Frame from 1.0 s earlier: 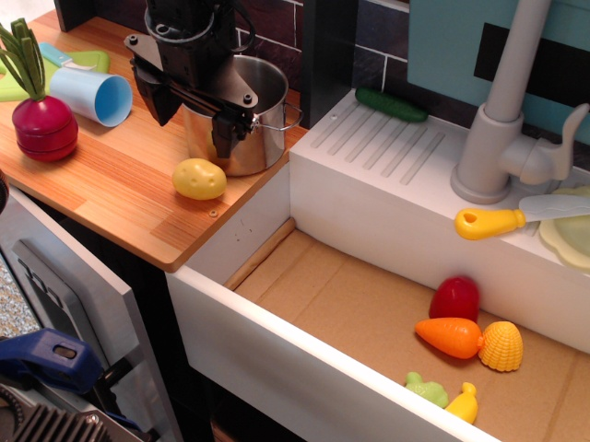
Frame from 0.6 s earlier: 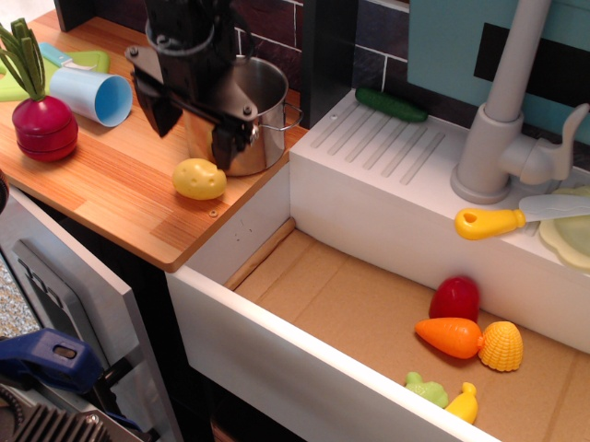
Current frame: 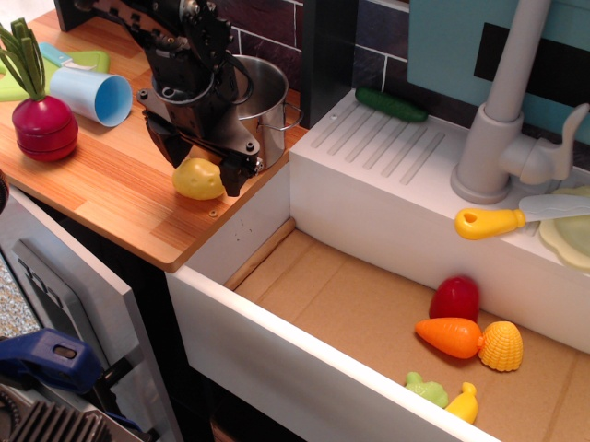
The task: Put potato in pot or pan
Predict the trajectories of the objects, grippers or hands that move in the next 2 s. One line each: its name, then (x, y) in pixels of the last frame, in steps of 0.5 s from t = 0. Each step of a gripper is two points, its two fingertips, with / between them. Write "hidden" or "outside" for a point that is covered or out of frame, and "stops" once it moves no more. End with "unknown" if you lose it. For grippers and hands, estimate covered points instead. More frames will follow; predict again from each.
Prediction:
yellow toy potato: (199, 179) (200, 179) (203, 178) (201, 178) (181, 118)
black robot gripper: (176, 168)/(233, 196) (172, 177)/(226, 204) (178, 191)/(229, 215) (173, 191)/(229, 215) (149, 127)/(209, 157)

